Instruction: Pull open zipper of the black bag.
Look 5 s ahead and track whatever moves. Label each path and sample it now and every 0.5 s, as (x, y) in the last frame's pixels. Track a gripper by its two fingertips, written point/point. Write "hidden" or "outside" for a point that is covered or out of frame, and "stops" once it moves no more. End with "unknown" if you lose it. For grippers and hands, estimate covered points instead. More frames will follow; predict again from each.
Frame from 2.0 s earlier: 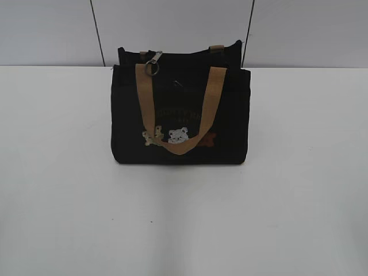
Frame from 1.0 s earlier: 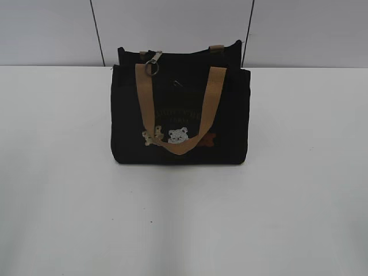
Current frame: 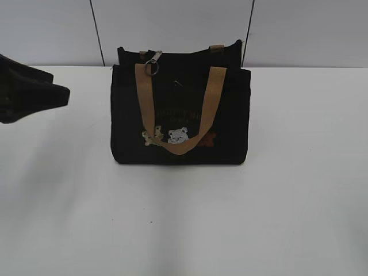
robot's left gripper: (50, 78)/(65, 92) (76, 104)/(91, 118) (105, 92)/(117, 103) (120, 106)/(128, 113) (126, 111)/(127, 112) stops
robot's right gripper: outside outside outside outside outside outside (348, 183)/outside (240, 135)/(257, 111) (184, 102)/(199, 84) (151, 87)/(167, 73) (143, 85)/(160, 75)

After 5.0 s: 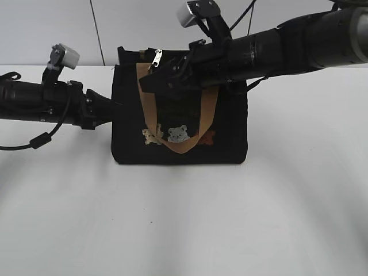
metal zipper pull with ring: (155, 62) (156, 62) (156, 61) (159, 60) (162, 60) (166, 59) (184, 53) (206, 55) (229, 61) stops
robot's left gripper: (127, 111)/(127, 111) (126, 111)/(127, 112) (126, 111)/(127, 112) (127, 111)/(127, 111) (127, 111)/(127, 111) (127, 111)/(127, 111) (127, 111)/(127, 112) (127, 111)/(127, 112) (126, 111)/(127, 112) (109, 105)/(120, 109) (79, 112)/(94, 119)
robot's right gripper: (143, 85)/(160, 75) (140, 83)/(157, 74) (149, 80)/(155, 77) (162, 72)/(162, 72) (160, 75)/(166, 73) (166, 71)/(166, 71) (186, 59)/(186, 59) (240, 56)/(240, 56) (250, 55)/(250, 55) (244, 52)/(261, 44) (248, 69)/(264, 59)

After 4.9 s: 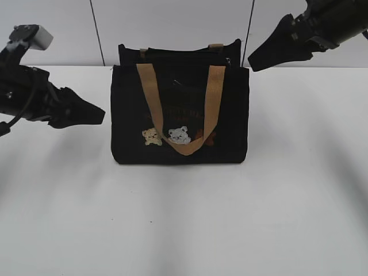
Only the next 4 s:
robot's left gripper: (87, 108)/(101, 114) (38, 112)/(57, 119) outside outside stops
robot's right gripper: (250, 64)/(266, 58) (258, 82)/(275, 67) (320, 165)/(342, 141) outside outside stops

